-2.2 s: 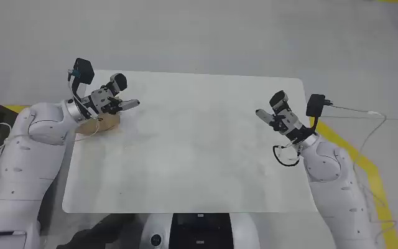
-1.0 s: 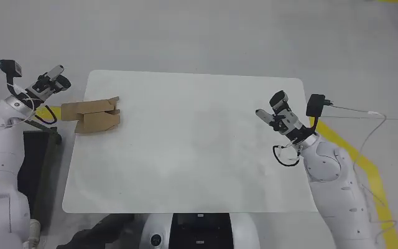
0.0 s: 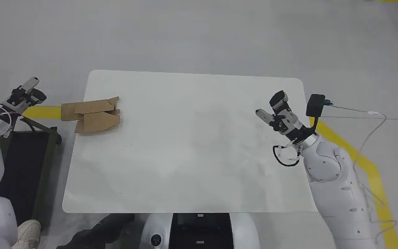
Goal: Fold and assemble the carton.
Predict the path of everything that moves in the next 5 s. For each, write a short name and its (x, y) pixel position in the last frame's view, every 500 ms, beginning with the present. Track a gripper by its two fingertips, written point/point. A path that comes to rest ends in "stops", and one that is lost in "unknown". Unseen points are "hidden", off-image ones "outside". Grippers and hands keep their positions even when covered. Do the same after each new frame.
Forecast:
brown cardboard carton: (93, 115) (93, 115) (93, 115) (93, 115) (94, 114) (96, 112) (99, 114) (115, 113) (147, 106) (167, 103) (177, 105)
robot's left gripper: (40, 92)/(35, 78) (29, 104)/(29, 84) (48, 114)/(57, 95) (55, 116)/(65, 97) (64, 109)/(66, 102) (65, 102)/(65, 102) (63, 93)/(63, 93) (85, 86)/(85, 86) (119, 74)/(119, 74) (150, 71)/(150, 70) (152, 72)/(152, 72)

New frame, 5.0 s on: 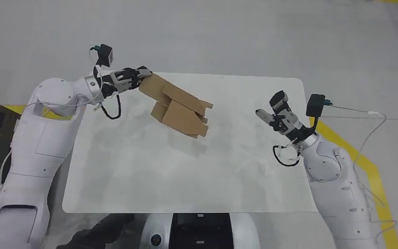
brown cardboard carton: (177, 105) (177, 105) (177, 105) (177, 105) (178, 105) (182, 105) (185, 105) stops
robot's left gripper: (152, 72)/(152, 72) (152, 72)/(152, 72) (152, 72)/(152, 72) (152, 72)/(152, 72) (152, 72)/(152, 72) (159, 70)/(159, 70) (162, 70)/(162, 69) (164, 70)/(164, 70) (164, 72)/(164, 71) (163, 75)/(163, 75) (163, 72)/(163, 72)
robot's right gripper: (256, 113)/(272, 94) (256, 113)/(272, 94) (256, 113)/(272, 94) (256, 113)/(272, 94) (256, 113)/(272, 94) (246, 124)/(251, 106) (230, 138)/(222, 127) (231, 129)/(214, 130) (230, 126)/(210, 132) (236, 120)/(210, 127) (233, 117)/(207, 127)

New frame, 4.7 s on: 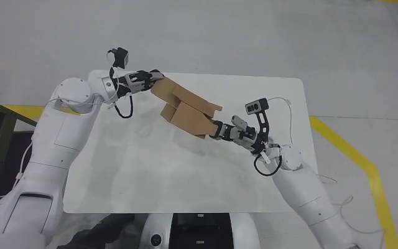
brown cardboard carton: (187, 108) (187, 105) (187, 105) (187, 105) (187, 105) (186, 102) (187, 106) (194, 112) (196, 116) stops
robot's left gripper: (164, 76)/(164, 75) (164, 71)/(164, 71) (163, 72)/(163, 72) (162, 73)/(162, 72) (163, 72)/(163, 72) (162, 69)/(162, 69) (162, 70)/(162, 70) (150, 72)/(156, 61) (159, 86)/(170, 77) (174, 98)/(184, 95) (173, 101)/(181, 92)
robot's right gripper: (235, 119)/(209, 127) (228, 117)/(205, 128) (223, 117)/(207, 125) (224, 116)/(210, 124) (218, 117)/(208, 125) (209, 120)/(204, 125) (205, 122)/(205, 123) (210, 120)/(210, 120) (212, 125)/(211, 125) (212, 123)/(212, 123) (212, 121)/(212, 122)

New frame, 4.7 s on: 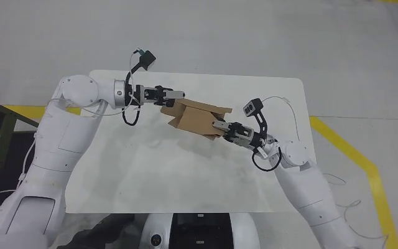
brown cardboard carton: (195, 117) (193, 117) (192, 117) (188, 119) (184, 117) (182, 115) (182, 112) (182, 110) (184, 114) (185, 116) (185, 117)
robot's left gripper: (174, 98)/(184, 95) (173, 106)/(178, 94) (173, 116)/(177, 100) (177, 120)/(178, 102) (184, 120)/(183, 107) (187, 116)/(188, 112) (187, 114)/(187, 114) (179, 107)/(179, 106) (185, 113)/(185, 113) (191, 117)/(191, 117) (192, 120)/(192, 120)
robot's right gripper: (212, 123)/(212, 123) (212, 121)/(212, 121) (210, 120)/(210, 120) (206, 123)/(206, 123) (205, 121)/(205, 121) (205, 120)/(205, 121) (205, 119)/(205, 120) (233, 106)/(212, 124) (242, 108)/(212, 123) (235, 108)/(203, 124) (221, 109)/(193, 125)

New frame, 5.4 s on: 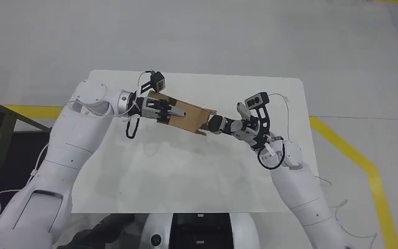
brown cardboard carton: (183, 114) (183, 118) (185, 124) (185, 123) (182, 113) (183, 107) (185, 105) (187, 106) (190, 107) (192, 108) (191, 110)
robot's left gripper: (186, 115)/(186, 114) (186, 117)/(186, 117) (187, 126)/(187, 126) (189, 129)/(189, 128) (185, 111)/(185, 111) (187, 105)/(187, 105) (185, 103)/(185, 103) (177, 102)/(177, 101) (186, 103)/(186, 102) (193, 107)/(193, 107) (193, 106)/(193, 106)
robot's right gripper: (240, 105)/(209, 121) (235, 104)/(205, 122) (239, 94)/(208, 112) (235, 94)/(204, 115) (242, 97)/(209, 116) (222, 112)/(193, 133) (218, 112)/(191, 132) (234, 112)/(214, 129) (220, 118)/(206, 135) (215, 119)/(202, 135) (208, 123)/(197, 138)

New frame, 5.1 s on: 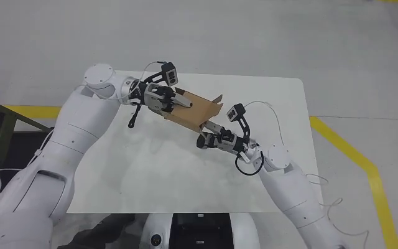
brown cardboard carton: (190, 110) (192, 110) (190, 110) (189, 103) (188, 101) (186, 104) (185, 107) (185, 106) (182, 103) (185, 100) (188, 100)
robot's left gripper: (193, 106)/(193, 106) (196, 106)/(196, 106) (195, 106)/(195, 105) (189, 96)/(189, 96) (191, 103)/(191, 103) (186, 103)/(186, 102) (186, 105)/(186, 105) (187, 101)/(187, 101) (182, 95)/(182, 95) (185, 92)/(185, 91) (190, 94)/(190, 94)
robot's right gripper: (207, 123)/(196, 138) (203, 121)/(193, 137) (202, 119)/(193, 135) (223, 120)/(201, 131) (238, 119)/(202, 128) (236, 119)/(201, 128) (249, 106)/(212, 115) (232, 119)/(197, 129) (245, 112)/(214, 122) (215, 121)/(198, 137) (204, 118)/(189, 134)

